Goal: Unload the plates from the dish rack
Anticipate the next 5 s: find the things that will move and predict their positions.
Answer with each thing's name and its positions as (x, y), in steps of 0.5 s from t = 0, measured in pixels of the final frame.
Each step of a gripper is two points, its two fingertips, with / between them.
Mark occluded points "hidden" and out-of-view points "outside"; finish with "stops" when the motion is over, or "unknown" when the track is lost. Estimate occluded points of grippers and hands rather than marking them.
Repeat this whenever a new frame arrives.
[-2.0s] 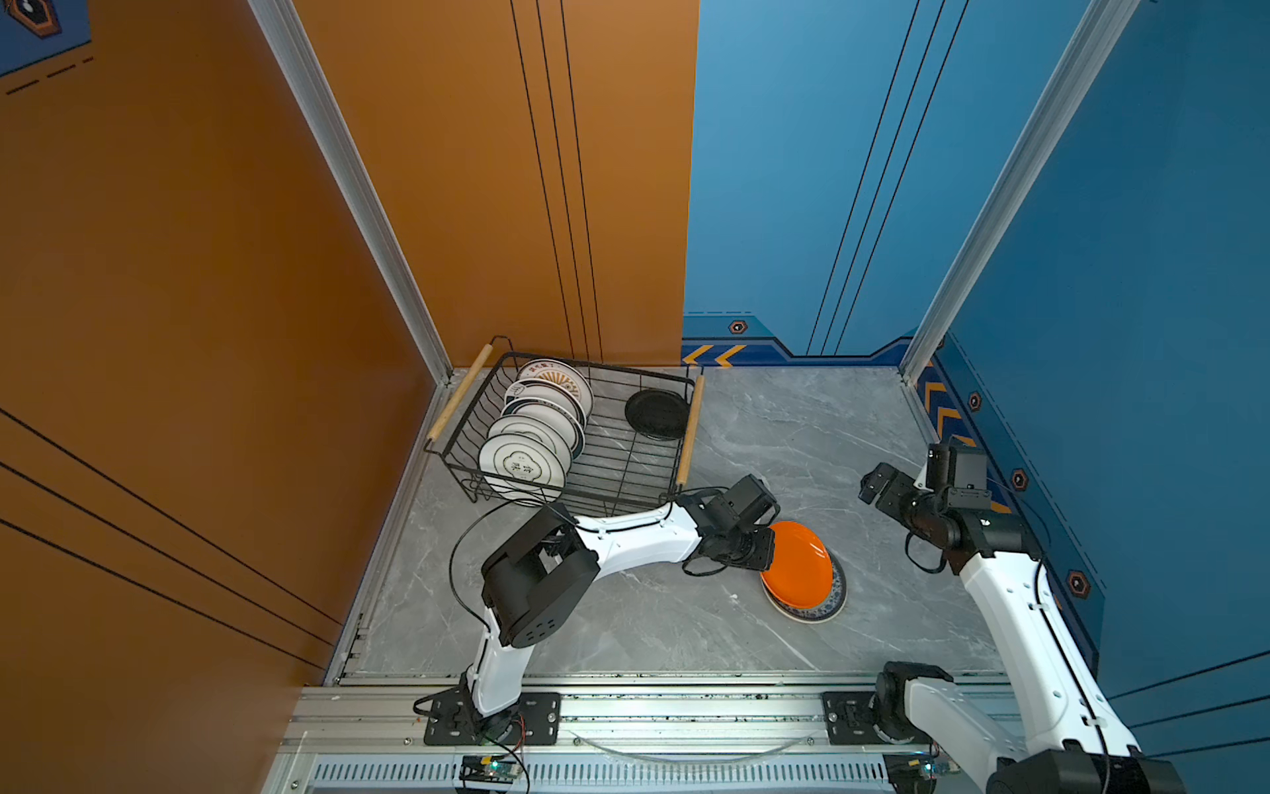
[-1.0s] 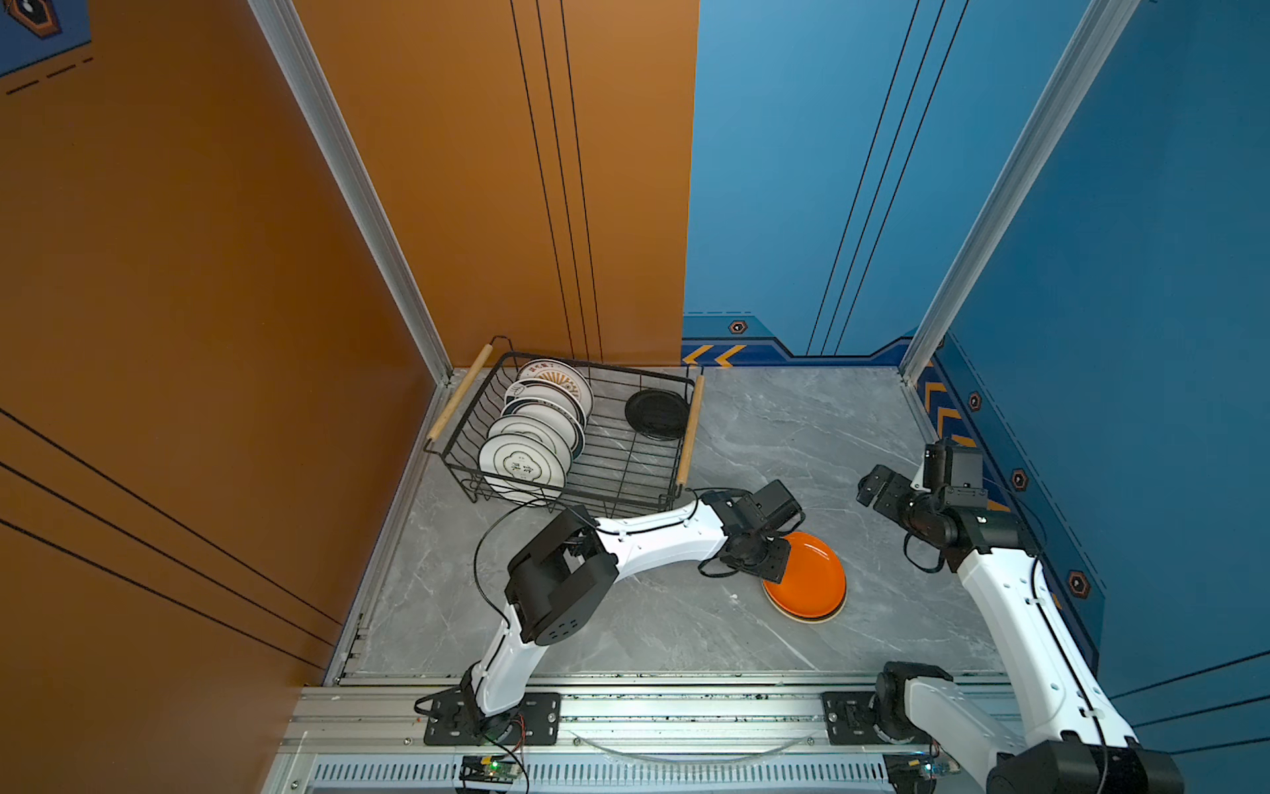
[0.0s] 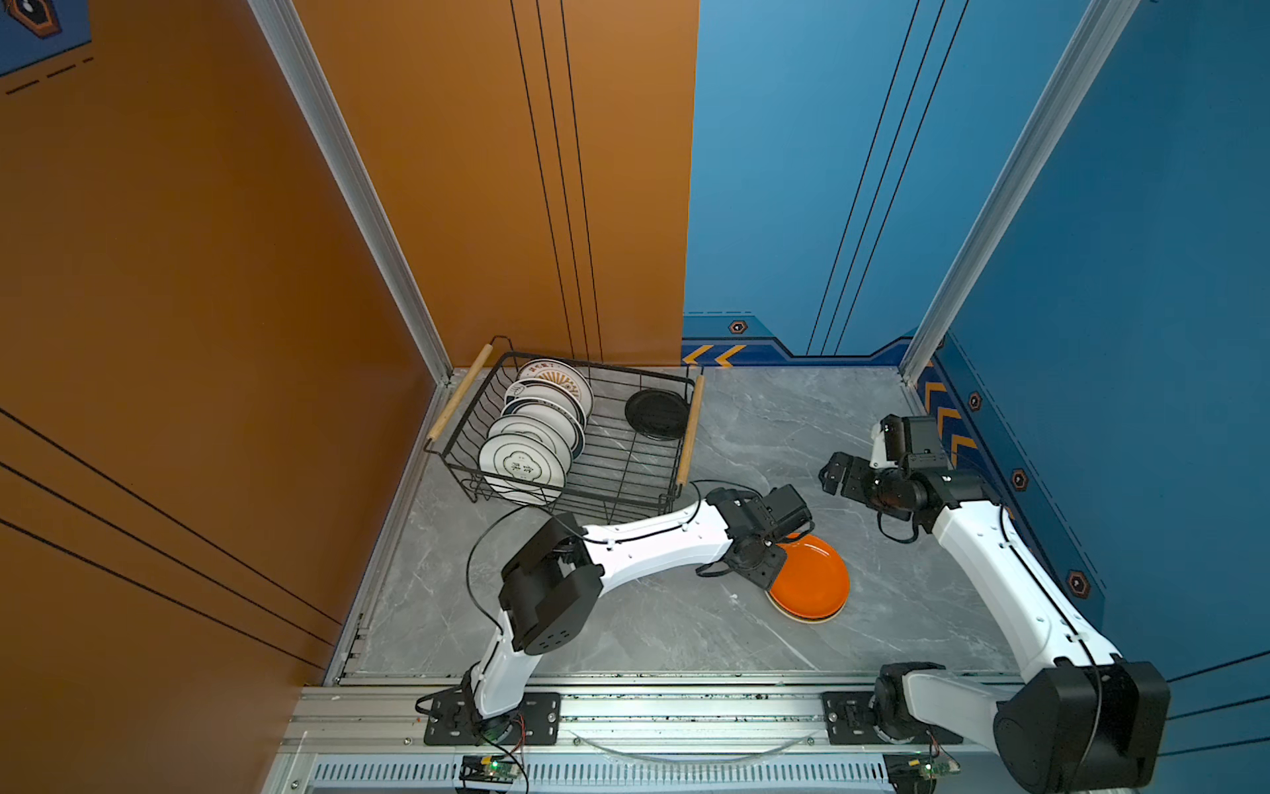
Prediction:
black plate: (657, 413) (657, 413) (657, 413) (657, 413) (657, 413) (657, 413) (657, 413) (656, 413) (653, 409) (658, 393) (679, 376)
robot's left gripper: (738, 554)/(768, 572) (659, 503)/(701, 520) (555, 497)/(609, 495) (546, 506)/(595, 492) (531, 505)/(580, 487) (539, 504)/(589, 492) (533, 500)/(585, 490) (534, 499)/(585, 490) (535, 497)/(586, 488) (533, 498)/(584, 488) (546, 496)/(595, 487)
robot's right gripper: (823, 475)/(872, 494) (713, 421)/(759, 397) (635, 408)/(667, 369) (639, 416)/(663, 381) (646, 410)/(669, 380) (647, 409)/(666, 383) (652, 410)/(665, 394) (656, 404)/(662, 393) (651, 401)/(655, 393) (651, 380)/(652, 377) (670, 350)/(673, 348)

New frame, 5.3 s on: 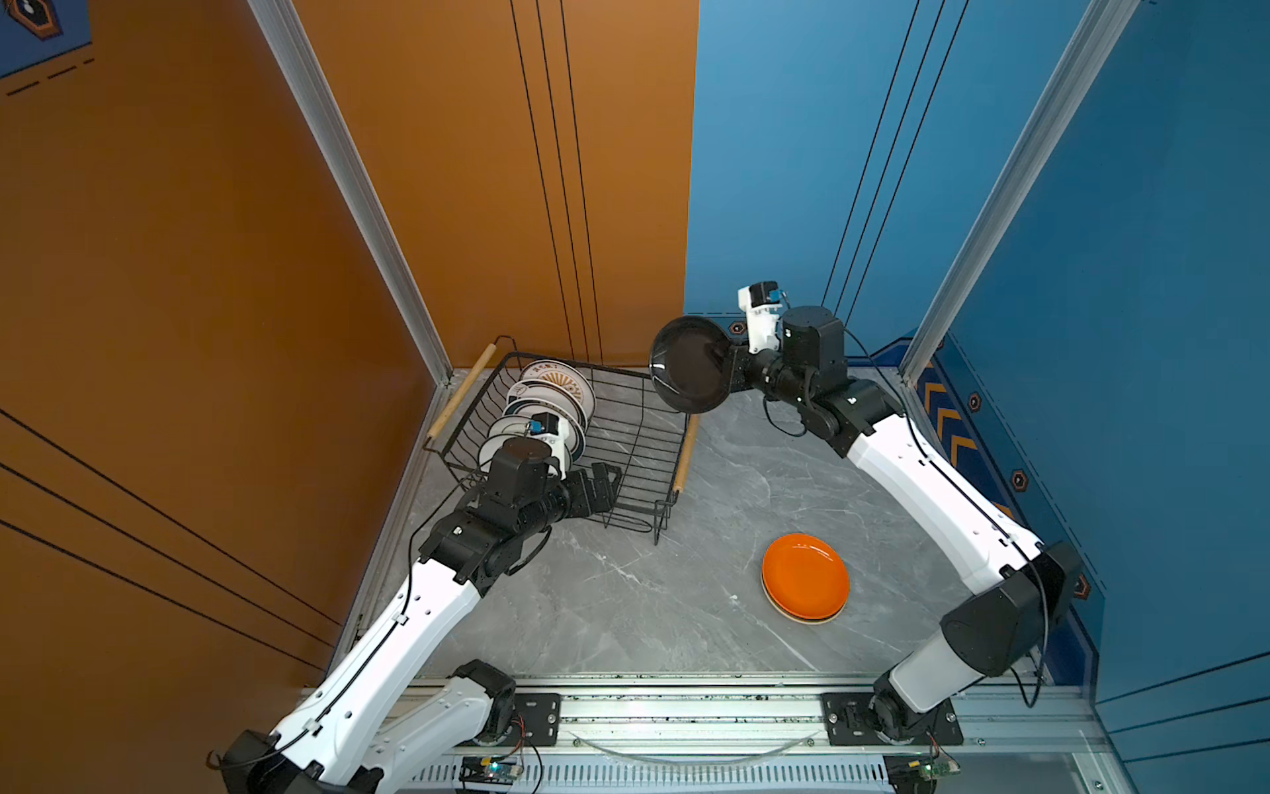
black plate: (693, 365) (762, 421) (785, 455) (788, 466) (795, 479) (801, 514) (798, 560) (798, 569) stops
robot's left gripper: (573, 478)/(620, 473) (667, 458)/(713, 464) (723, 459)/(760, 462) (759, 470)/(768, 470) (769, 475)/(771, 475) (776, 515)/(778, 515) (773, 552)/(775, 553) (773, 557)/(776, 558) (765, 558)/(776, 559) (760, 557)/(783, 560) (760, 557)/(788, 565)
robot's right gripper: (710, 347)/(713, 346) (787, 421)/(789, 423) (802, 460)/(803, 462) (806, 466)/(807, 468) (803, 466)/(810, 483) (842, 476)/(862, 511) (851, 497)/(875, 534) stops

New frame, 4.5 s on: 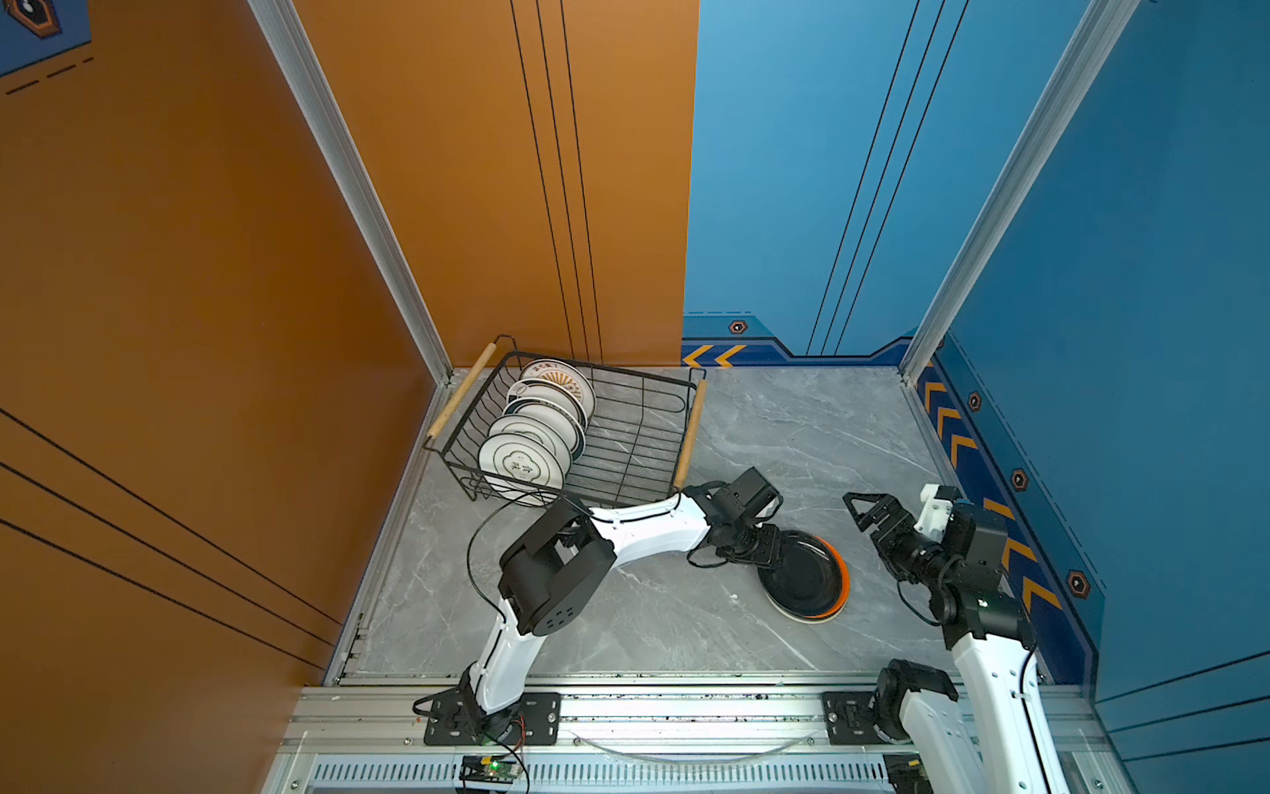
white plate with dark rings: (530, 449) (530, 449) (530, 449) (530, 449) (530, 449) (530, 449) (530, 449) (530, 449) (530, 449) (535, 452) (548, 467)
white plate with dark rings: (520, 468) (520, 468) (520, 468) (520, 468) (520, 468) (520, 468) (520, 468) (520, 468) (520, 468) (527, 470) (545, 485)
robot's left gripper: (760, 557)/(783, 560) (760, 557)/(788, 565) (763, 558)/(794, 569) (768, 558)/(800, 572) (761, 561)/(793, 576) (744, 537)/(778, 552) (692, 505)/(729, 518) (643, 482)/(683, 492) (653, 492)/(681, 502) (681, 486)/(695, 491) (712, 468)/(724, 470)
robot's right gripper: (848, 498)/(871, 533) (848, 499)/(872, 533) (845, 501)/(870, 534) (845, 502)/(871, 535) (843, 504)/(869, 536) (825, 529)/(863, 559) (809, 540)/(852, 567) (805, 540)/(848, 566) (833, 502)/(877, 530) (820, 488)/(861, 514) (792, 452)/(829, 475)

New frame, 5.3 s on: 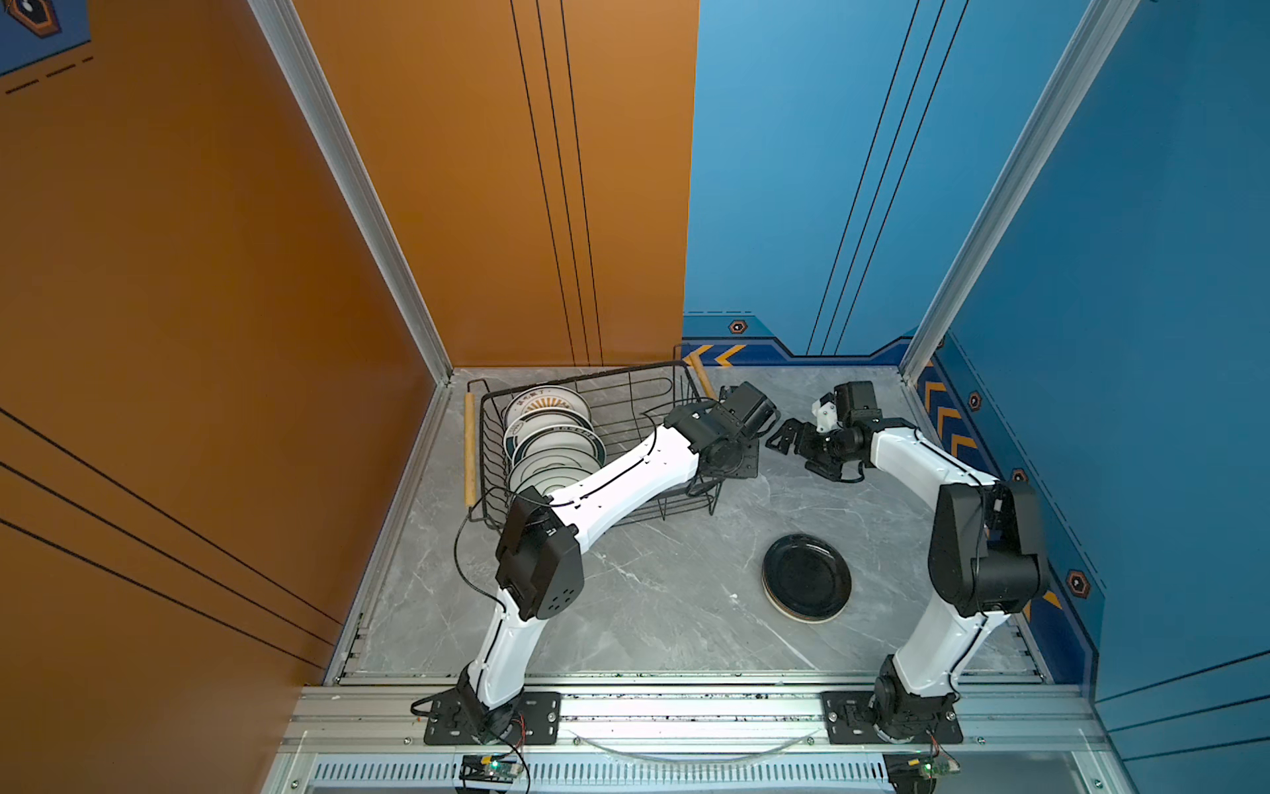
white plate with dark rings: (556, 480) (562, 490) (564, 495) (566, 498) (566, 498) (566, 498) (566, 498) (566, 499) (569, 499) (575, 497) (576, 489)
white plate with dark rings: (556, 498) (564, 508) (567, 514) (569, 518) (569, 518) (569, 518) (569, 518) (569, 519) (574, 518) (582, 515) (581, 507)
white plate with orange pattern: (548, 419) (546, 430) (546, 434) (546, 437) (546, 437) (546, 437) (546, 437) (546, 437) (543, 438) stops
robot's left gripper: (730, 465)/(743, 465) (741, 462)/(765, 462) (711, 451)/(748, 459) (610, 427)/(652, 450) (554, 467)/(585, 490) (556, 481)/(580, 502) (560, 480)/(582, 500) (560, 491)/(577, 505) (557, 502)/(565, 510) stops

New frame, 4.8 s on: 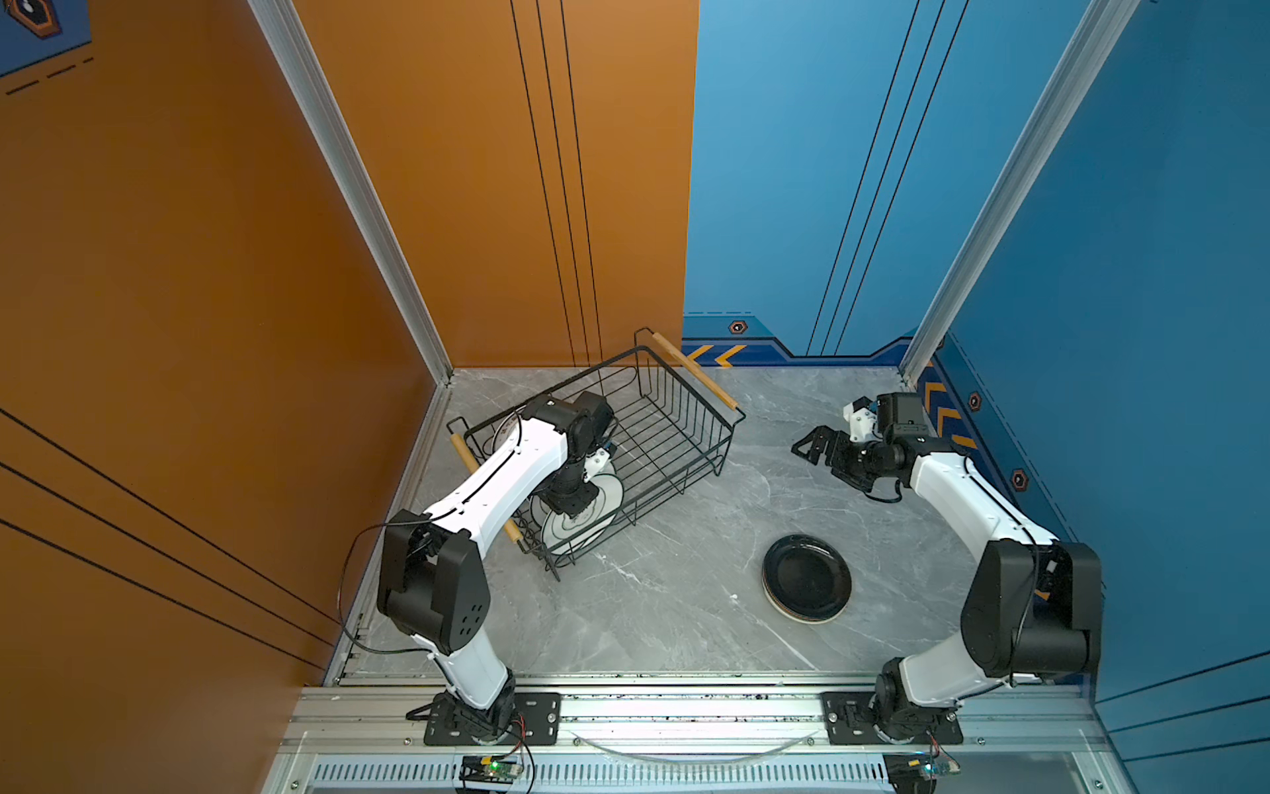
white plate with dark rings: (575, 494) (577, 481) (600, 426) (657, 403) (675, 397) (683, 391) (685, 396) (708, 388) (782, 386) (850, 420) (820, 462)
robot's left gripper: (558, 509)/(561, 511) (556, 491)/(559, 493) (569, 435)/(573, 437) (635, 427)/(639, 427) (658, 427)/(661, 426) (670, 423)/(672, 422) (673, 426)/(675, 424) (665, 432)/(691, 415) (589, 429)/(631, 419) (553, 450)/(604, 447) (549, 452)/(602, 452)
robot's right gripper: (795, 449)/(831, 470) (794, 447)/(829, 468) (799, 431)/(833, 451) (766, 397)/(789, 413) (718, 410)/(734, 424) (713, 401)/(719, 411) (709, 398)/(710, 401) (714, 403)/(715, 404) (828, 371)/(829, 372) (871, 428)/(873, 430) (840, 468)/(842, 470)

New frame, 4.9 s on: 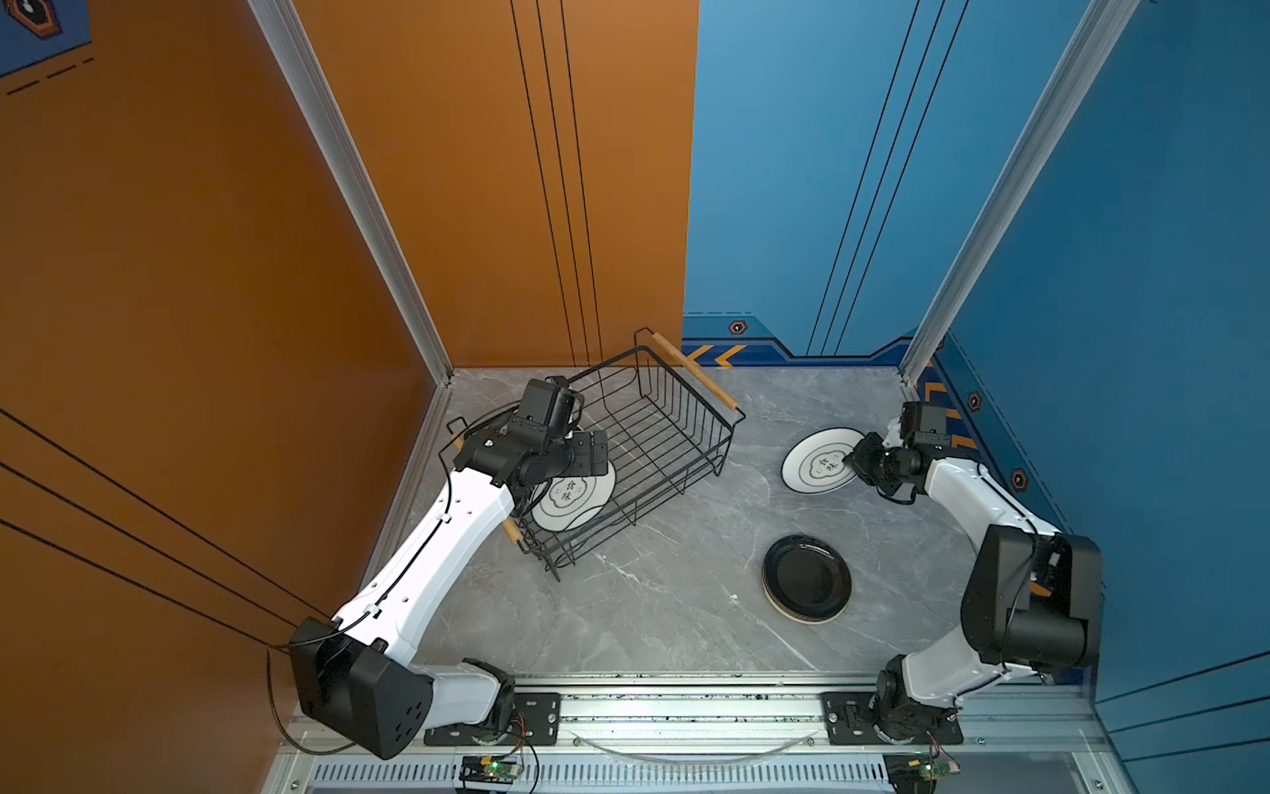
white plate with dark rings: (825, 461) (806, 466) (798, 471) stops
white plate with dark rings: (574, 492) (574, 492) (574, 492) (574, 492) (575, 492) (579, 489) (582, 484) (583, 479) (586, 468) (617, 424) (664, 394)
robot's left gripper: (551, 453)/(604, 451) (545, 451)/(598, 455) (546, 461)/(597, 467) (548, 467)/(597, 476) (551, 473)/(588, 481) (557, 475)/(578, 480) (564, 479)/(575, 482) (572, 481)/(577, 483) (571, 479)/(576, 481) (584, 439)/(589, 440) (655, 402)/(658, 400)
robot's right gripper: (847, 461)/(849, 463) (826, 468)/(828, 470) (817, 472)/(820, 476) (810, 481)/(818, 491) (805, 472)/(819, 490) (804, 468)/(820, 489) (807, 471)/(825, 494) (811, 478)/(829, 501) (814, 480)/(835, 505) (847, 453)/(875, 478) (792, 421)/(809, 441)

